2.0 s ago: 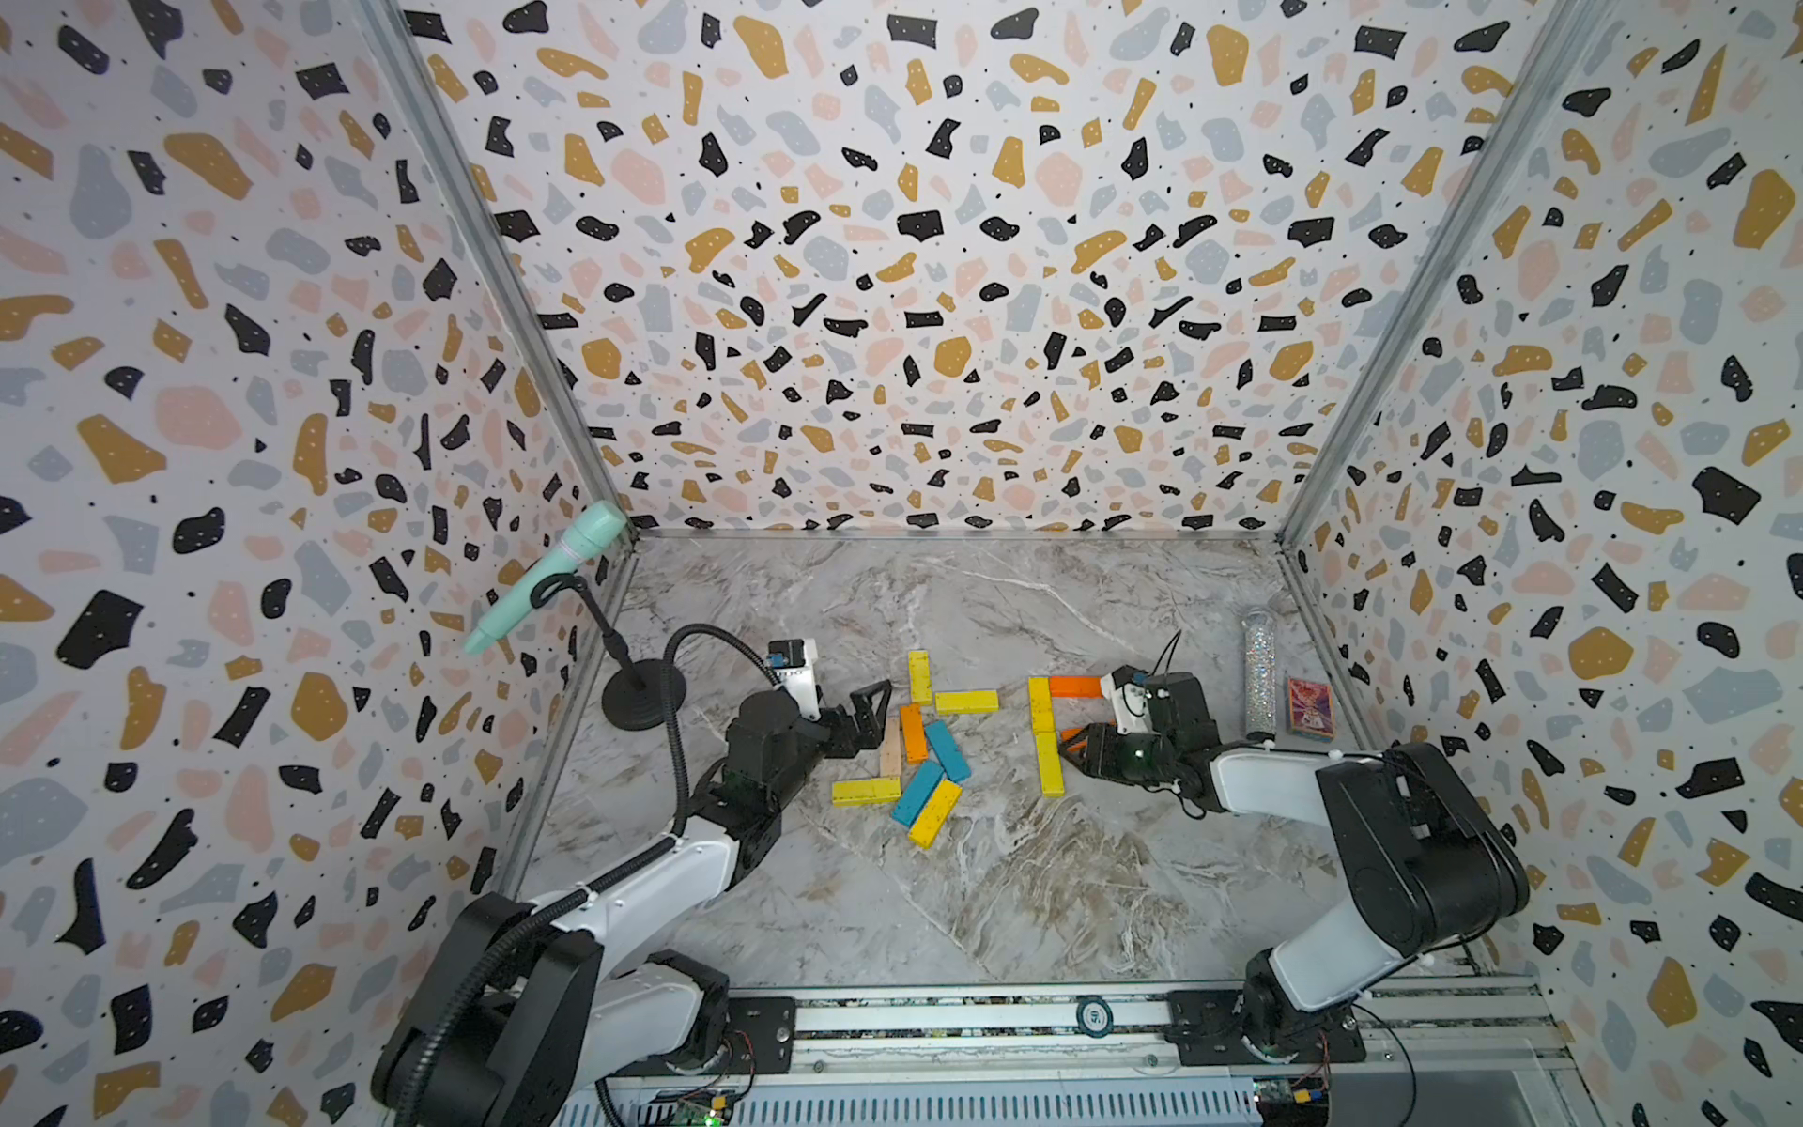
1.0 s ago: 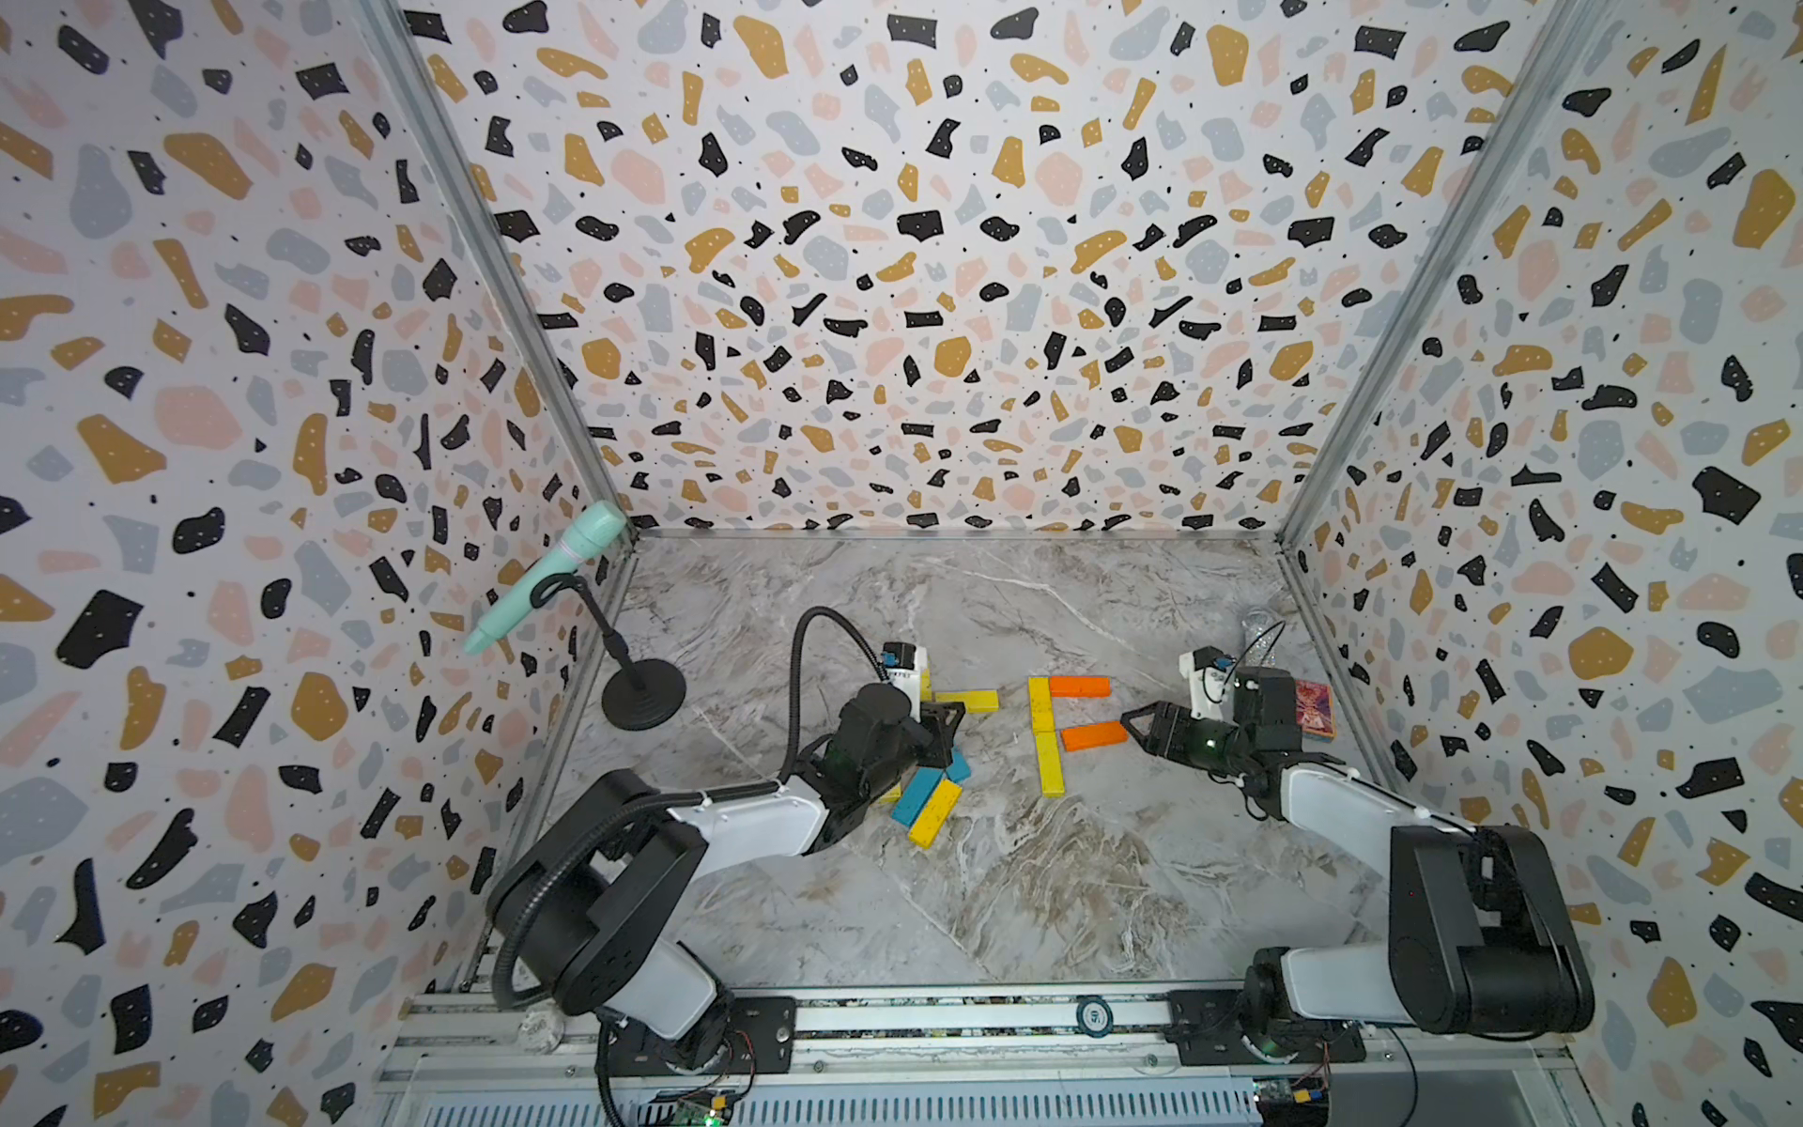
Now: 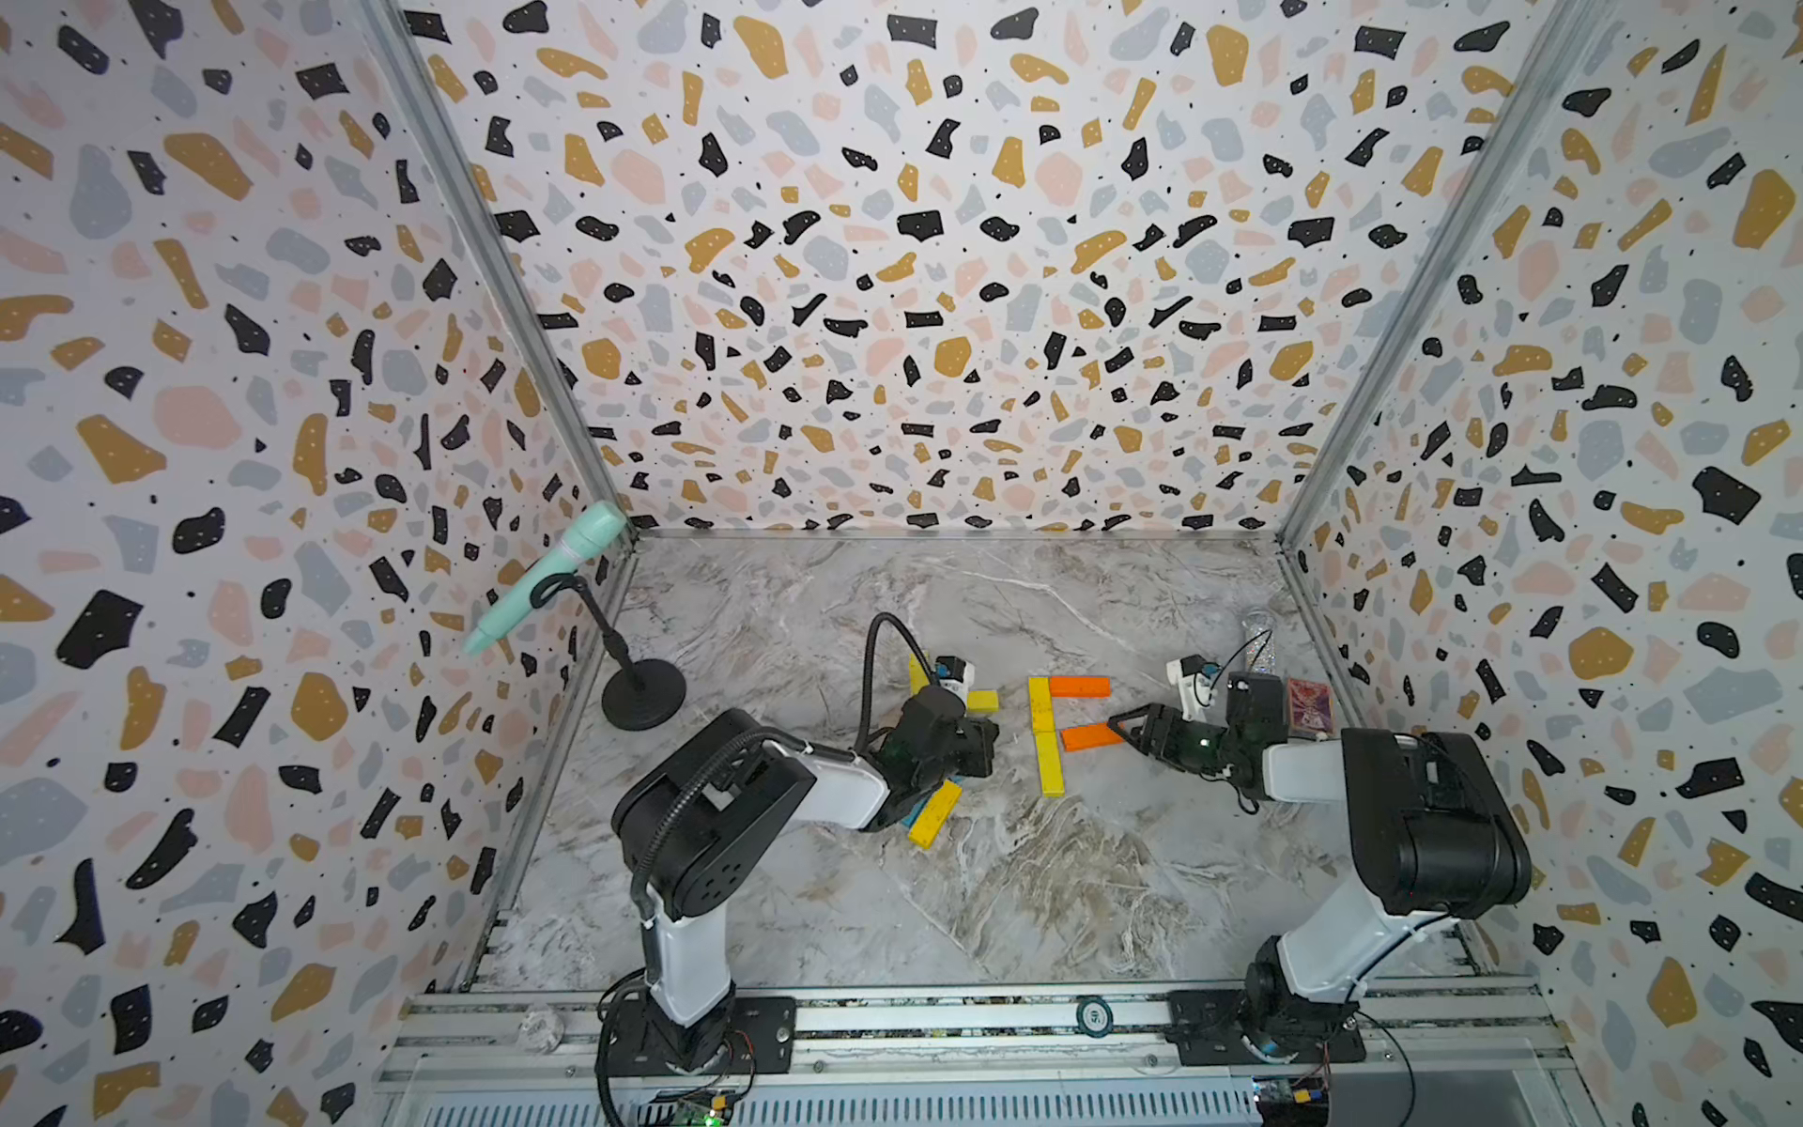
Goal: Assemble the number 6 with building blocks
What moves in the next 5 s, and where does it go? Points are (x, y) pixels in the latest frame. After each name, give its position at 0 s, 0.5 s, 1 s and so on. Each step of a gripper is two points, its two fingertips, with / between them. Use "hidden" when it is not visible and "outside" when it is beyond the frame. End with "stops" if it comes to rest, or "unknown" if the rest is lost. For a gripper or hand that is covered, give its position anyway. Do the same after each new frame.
left gripper: (997, 727)/(989, 769) (999, 728)/(990, 770) (1000, 729)/(991, 772) (1004, 720)/(996, 764) (1009, 703)/(1003, 749) (1015, 690)/(1009, 737) (1018, 689)/(1012, 733) (1020, 688)/(1014, 731) (1023, 690)/(1017, 731) (1023, 691)/(1018, 733) (1009, 646)/(1001, 695)
right gripper: (1107, 718)/(1118, 733) (1103, 717)/(1115, 733) (1100, 716)/(1111, 733) (1101, 708)/(1112, 723) (1104, 690)/(1116, 706) (1105, 675)/(1116, 692) (1095, 669)/(1107, 686) (1086, 665)/(1097, 681) (1092, 659)/(1103, 675) (1103, 658)/(1114, 674) (1064, 667)/(1083, 689)

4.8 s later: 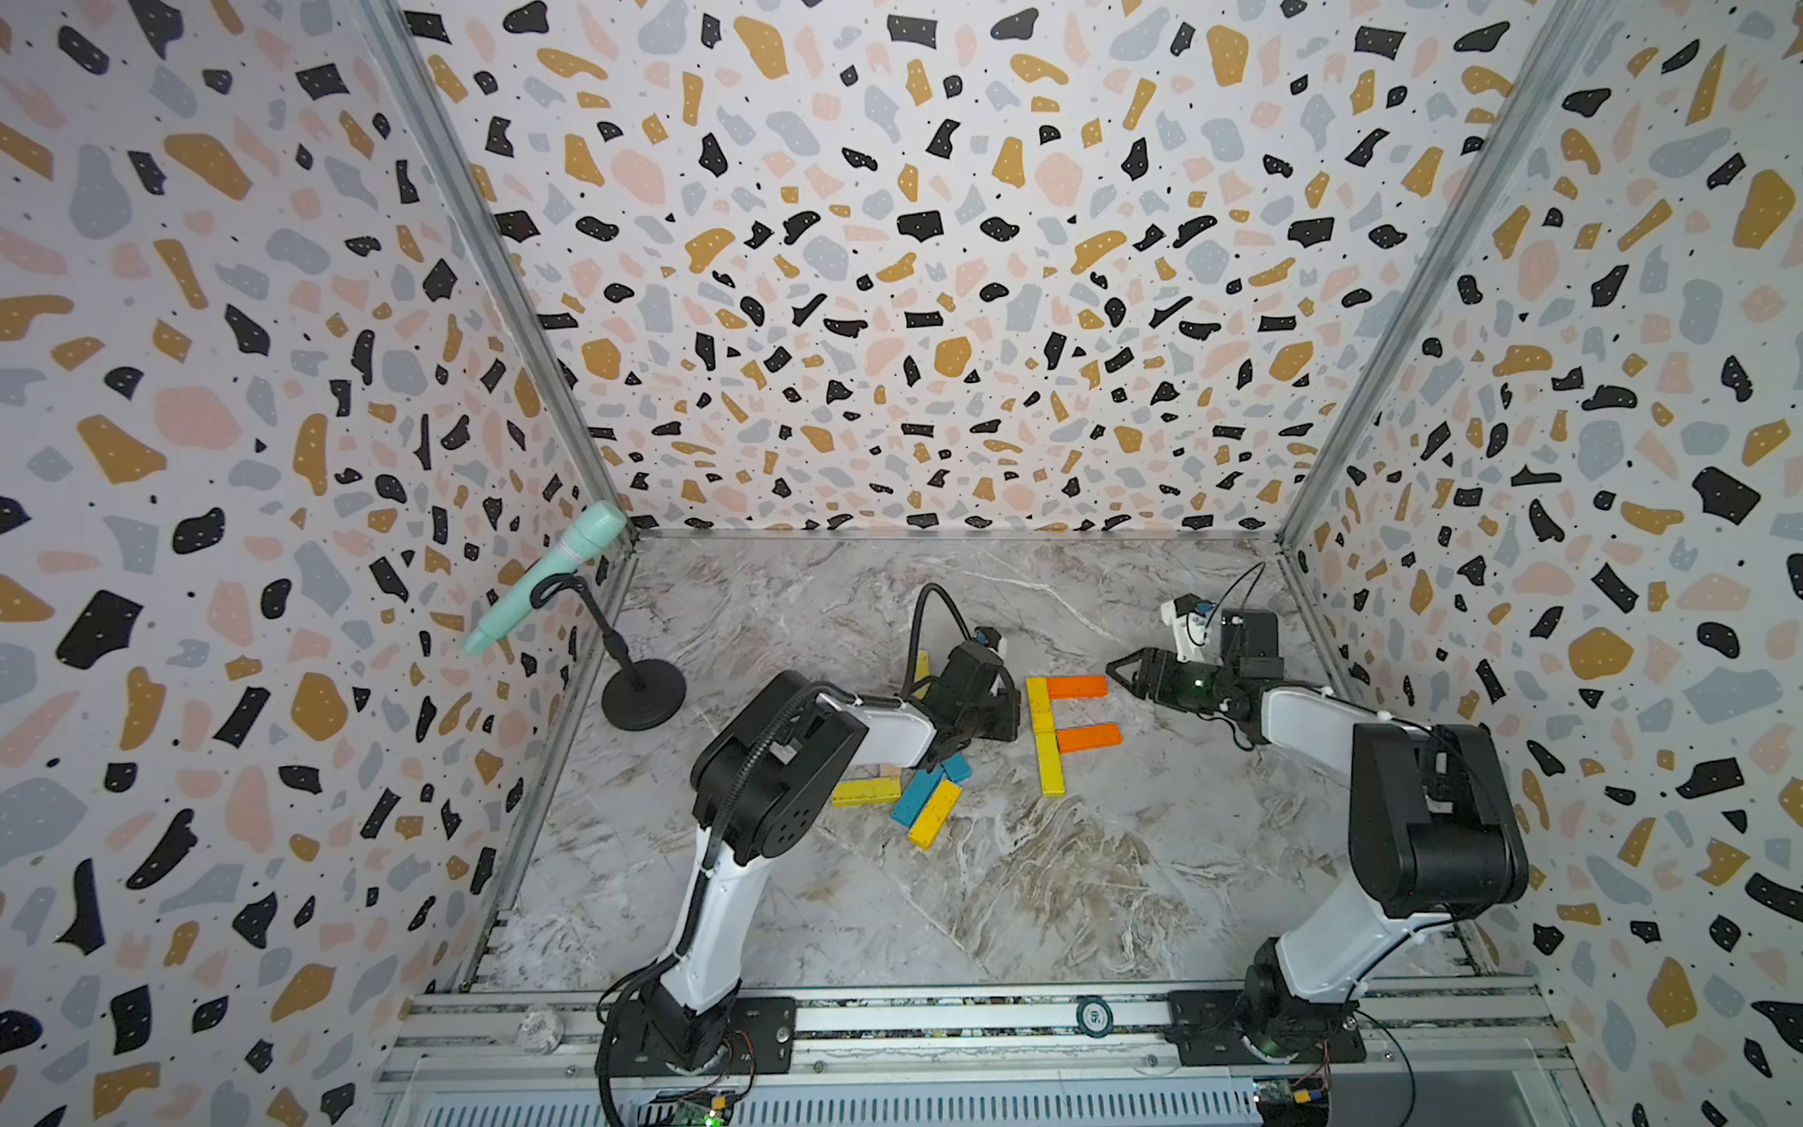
yellow block: hidden (966, 702) (966, 702) (966, 702) (969, 699) (1000, 699) (1121, 772) (1135, 789) (1132, 775) stops
left gripper: (1020, 693)/(1014, 738) (992, 575)/(980, 631) (913, 623)/(909, 680) (834, 671)/(837, 730) (845, 673)/(848, 730) (885, 659)/(879, 713) (972, 685)/(958, 730) (975, 696)/(961, 741) stops
right gripper: (1104, 665)/(1116, 679) (1003, 671)/(1034, 704) (975, 690)/(1004, 716) (947, 710)/(975, 727) (947, 693)/(978, 710) (980, 693)/(1011, 710) (1101, 752)/(1127, 778) (1116, 769)/(1135, 792) (1113, 758)/(1132, 780) (1113, 755)/(1132, 778) (1125, 735)/(1142, 756)

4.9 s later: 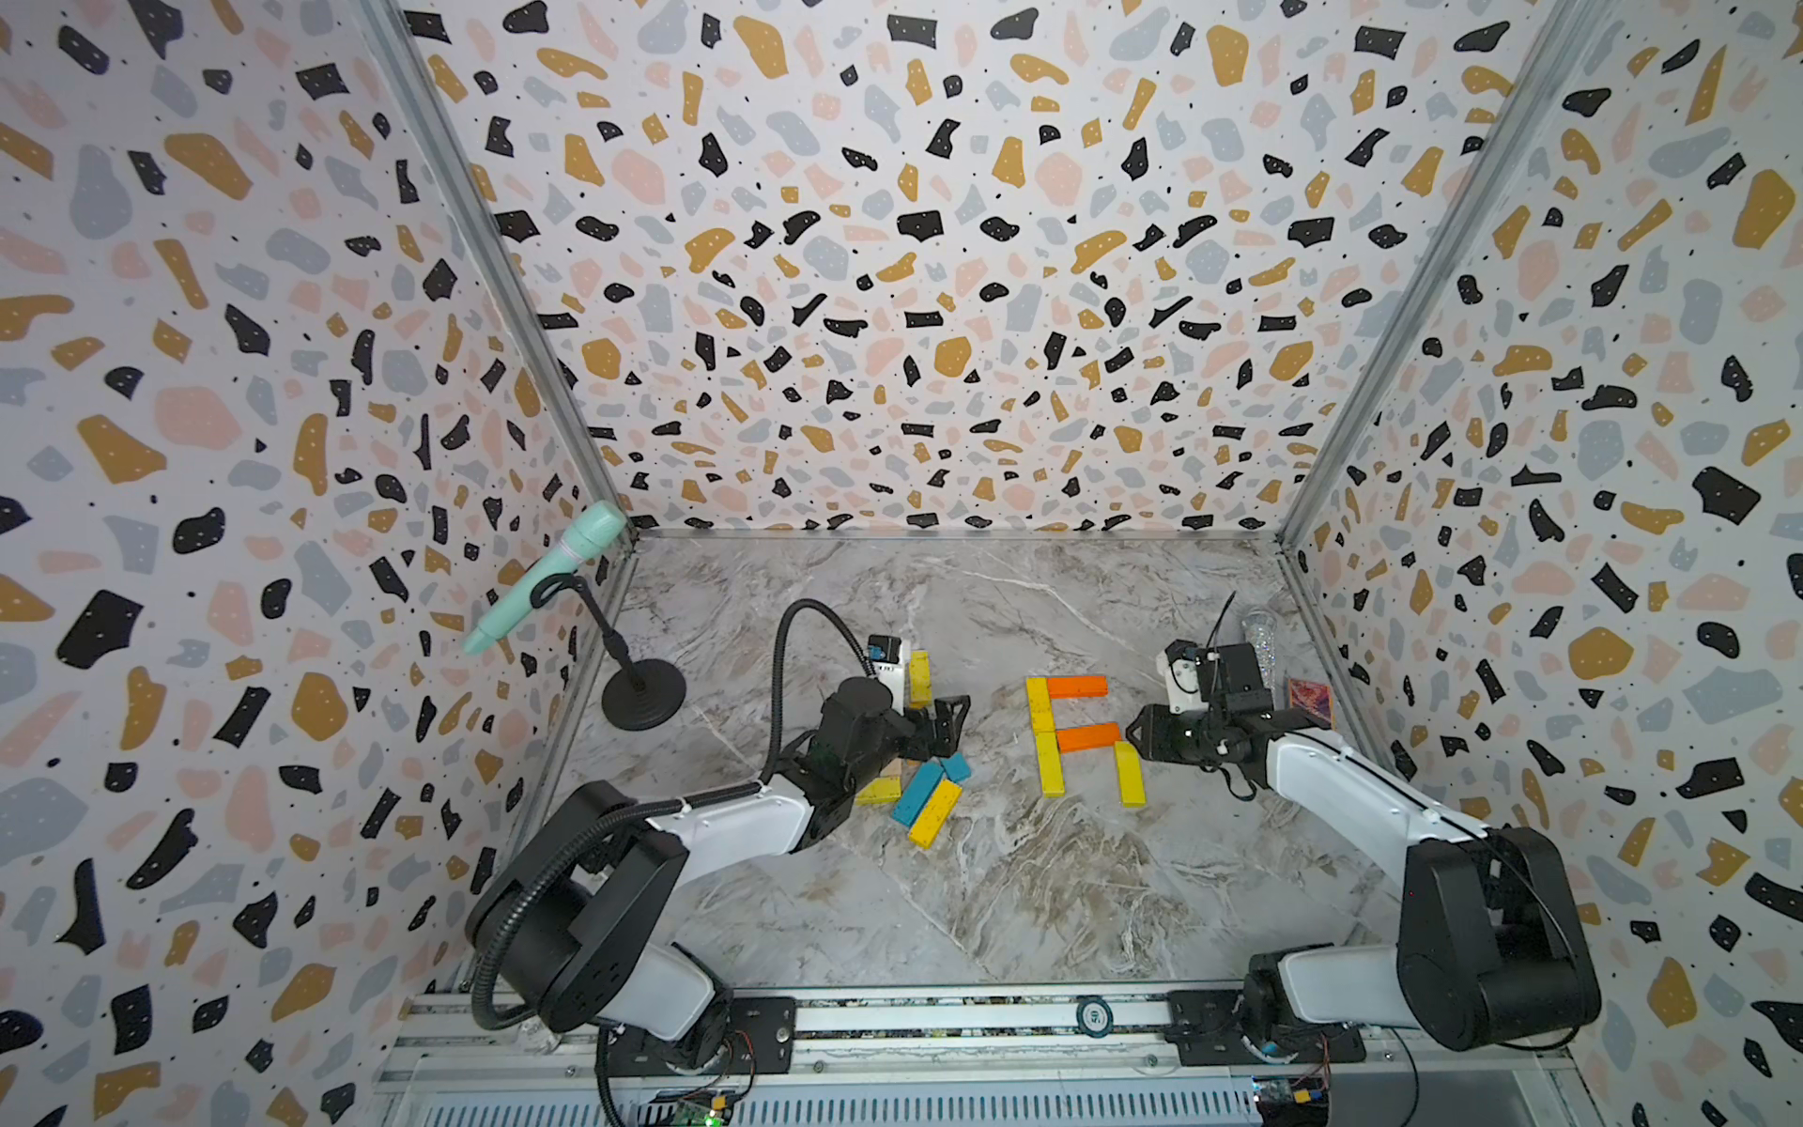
right gripper: (1124, 733)/(1141, 755) (1128, 743)/(1142, 763) (1121, 752)/(1135, 772) (1117, 750)/(1131, 770) (1117, 749)/(1131, 769) (1125, 758)/(1139, 779) (1124, 778)/(1138, 795) (1121, 769)/(1135, 789) (1116, 772)/(1130, 789) (1130, 718)/(1144, 738) (1107, 687)/(1121, 710)

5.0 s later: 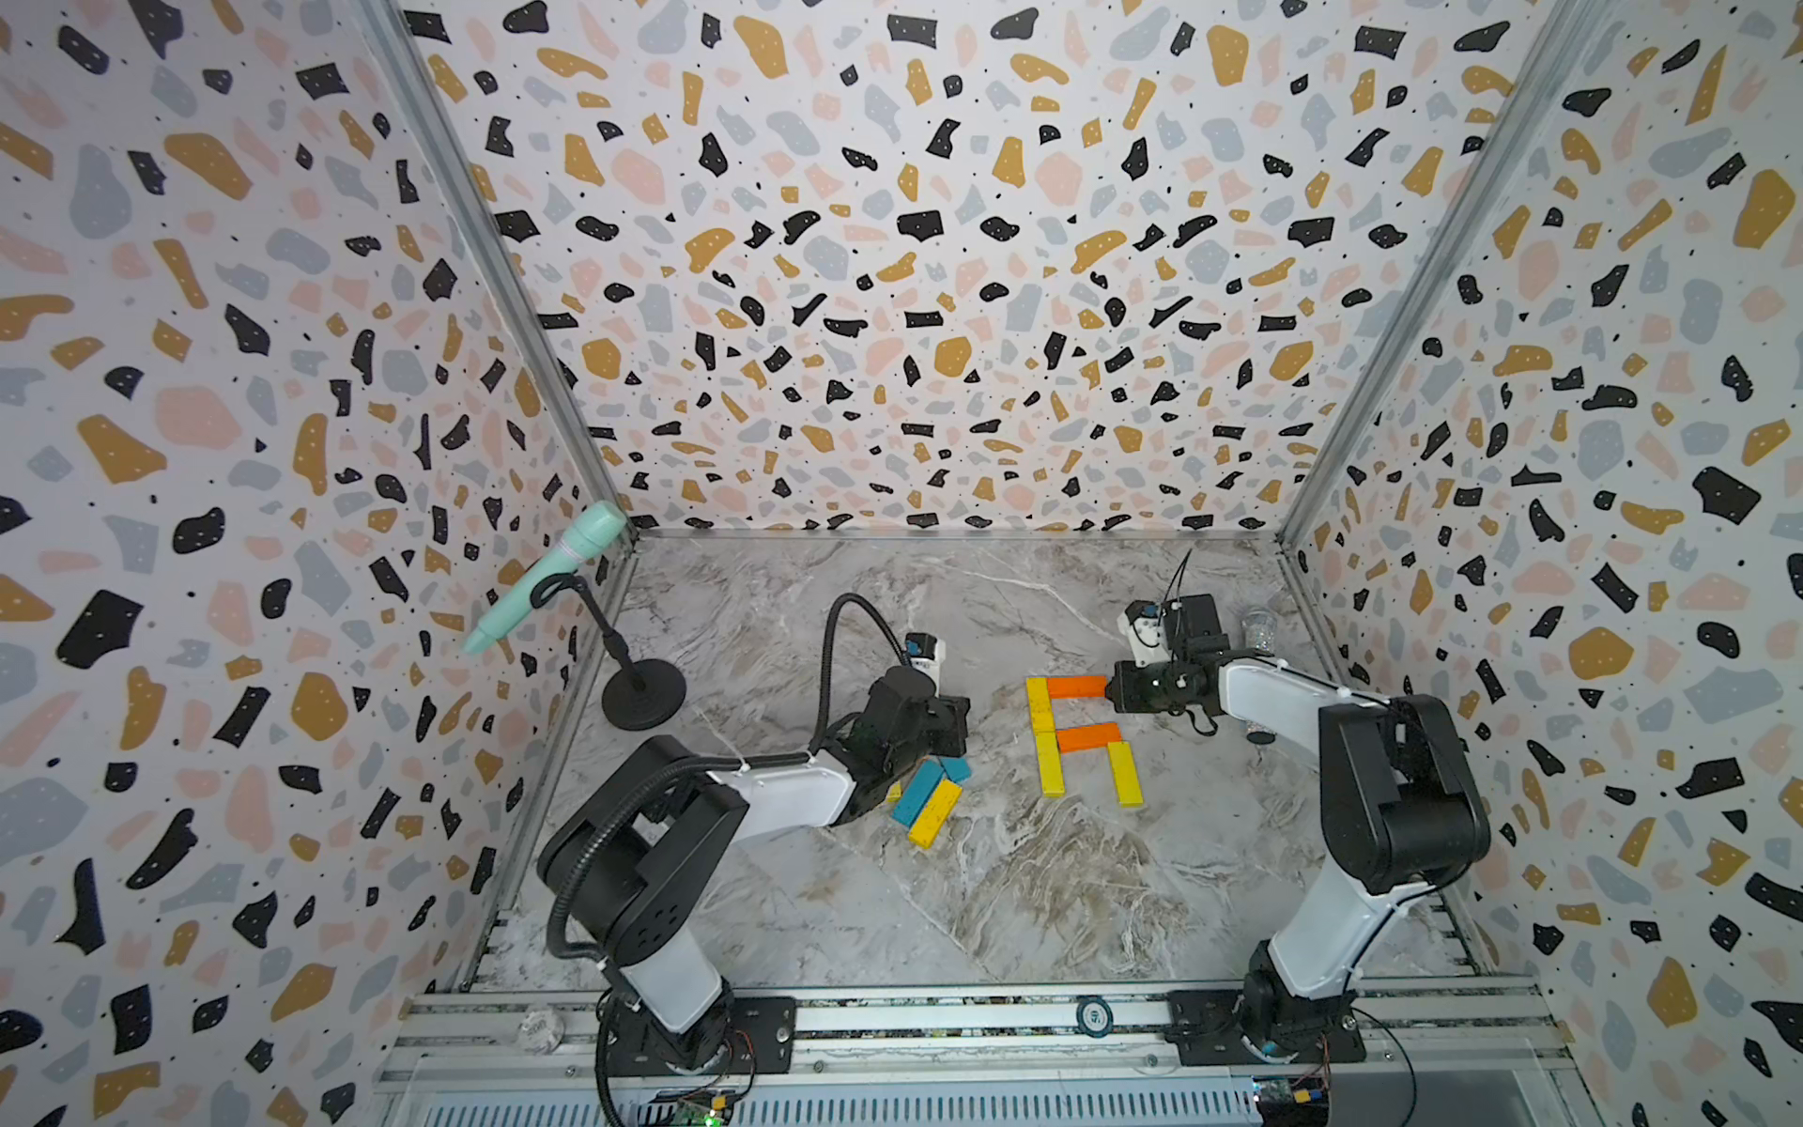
left gripper: (969, 702)/(964, 749) (981, 716)/(975, 764) (986, 721)/(980, 769) (986, 721)/(980, 769) (986, 721)/(980, 769) (983, 716)/(976, 766) (967, 691)/(956, 750) (954, 678)/(941, 744) (942, 682)/(931, 749) (859, 646)/(864, 711) (817, 675)/(825, 738)
right gripper: (1107, 687)/(1121, 710) (1107, 696)/(1121, 718) (1105, 702)/(1120, 725) (1105, 706)/(1119, 728) (1108, 708)/(1122, 730) (1113, 711)/(1129, 734) (1127, 774)/(1142, 796) (1133, 809)/(1147, 832) (1124, 804)/(1140, 828) (970, 702)/(992, 734) (908, 683)/(928, 712)

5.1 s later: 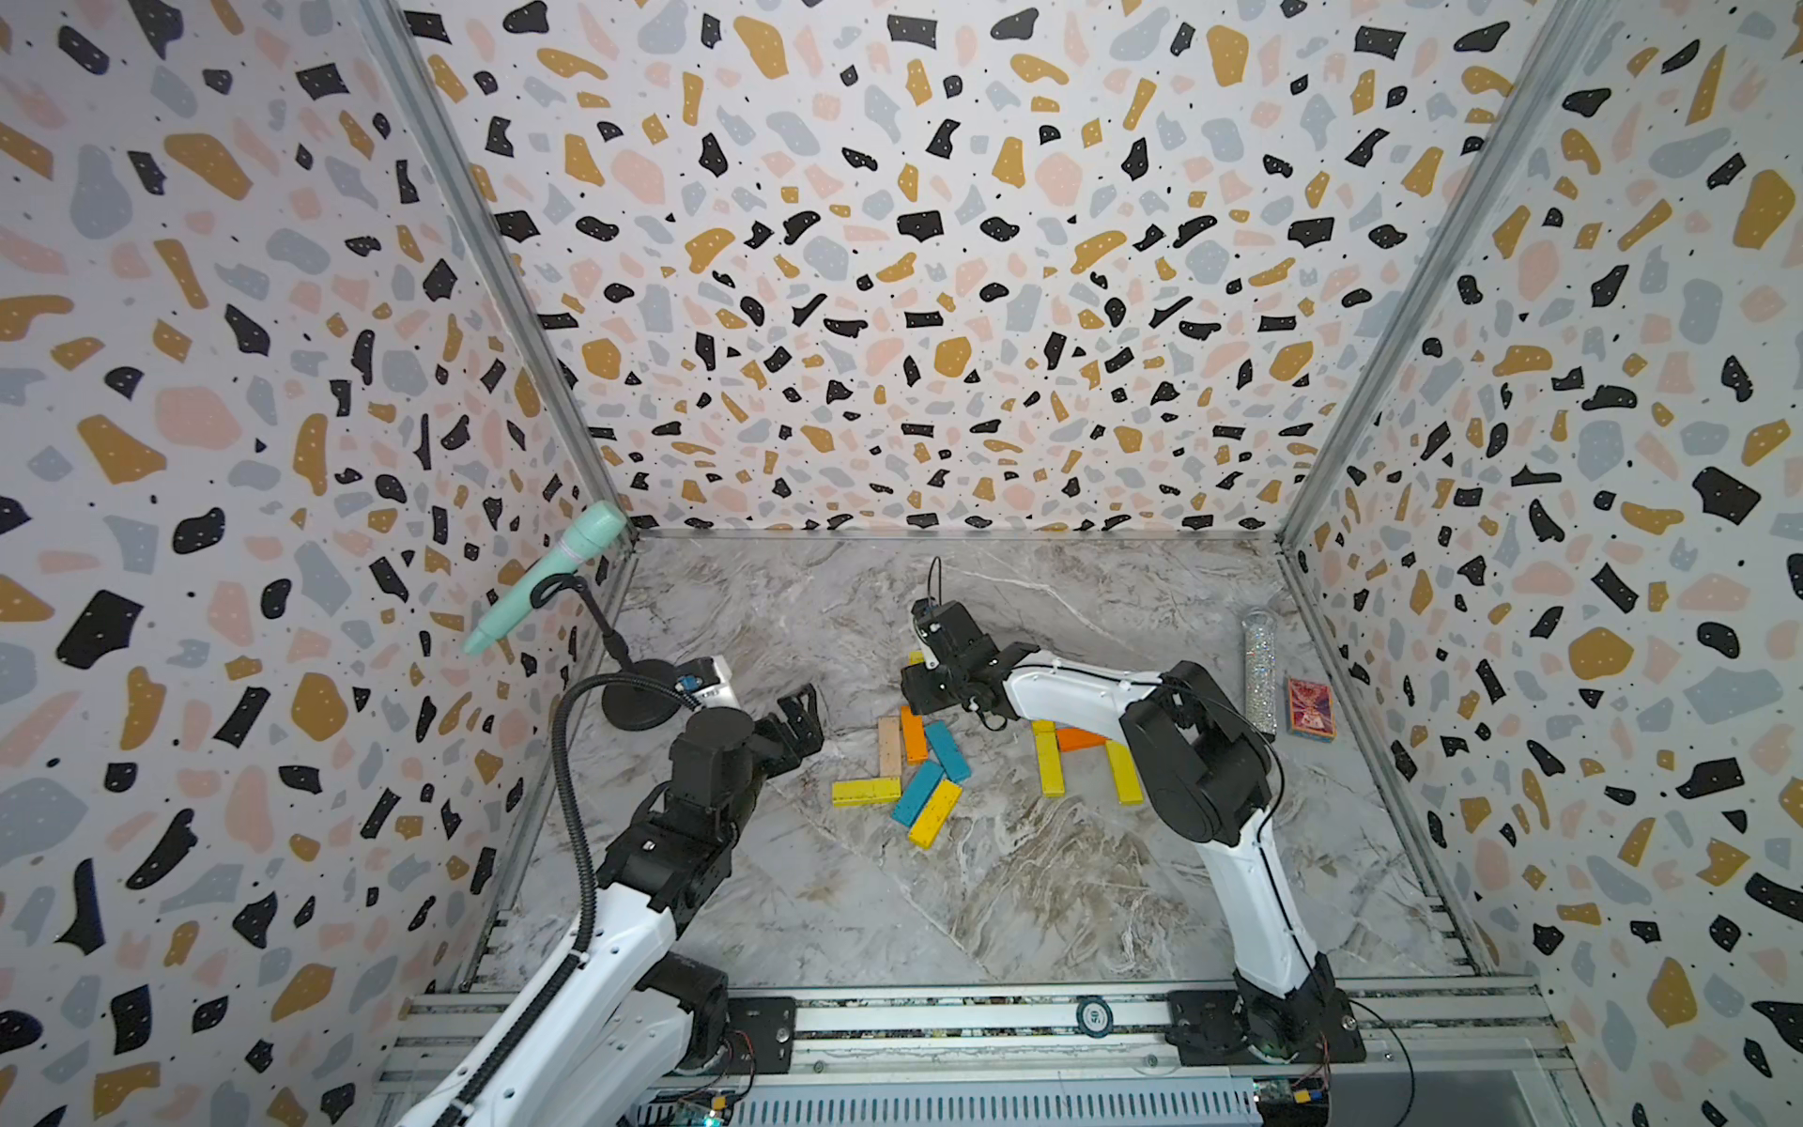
yellow block: (918, 676) (921, 673) (947, 671) (990, 761) (1026, 834) (1029, 833) (1033, 832) (1036, 827) (1040, 824) (1047, 819) (1055, 817)
left gripper: (811, 685)/(820, 747) (808, 685)/(820, 747) (823, 685)/(828, 744) (876, 707)/(867, 759) (923, 730)/(903, 777) (947, 758)/(927, 805) (971, 786)/(951, 832) (990, 809)/(971, 857) (999, 811)/(984, 859) (1011, 814)/(996, 862) (1021, 811)/(1005, 858)
right gripper: (901, 685)/(921, 713) (904, 673)/(921, 704) (935, 668)/(955, 696) (984, 763)/(1015, 787) (1024, 841)/(1063, 861) (1028, 847)/(1065, 868) (1032, 854)/(1067, 876) (1041, 853)/(1075, 877) (1052, 846)/(1086, 870) (1060, 838)/(1094, 864) (1067, 833)/(1100, 859)

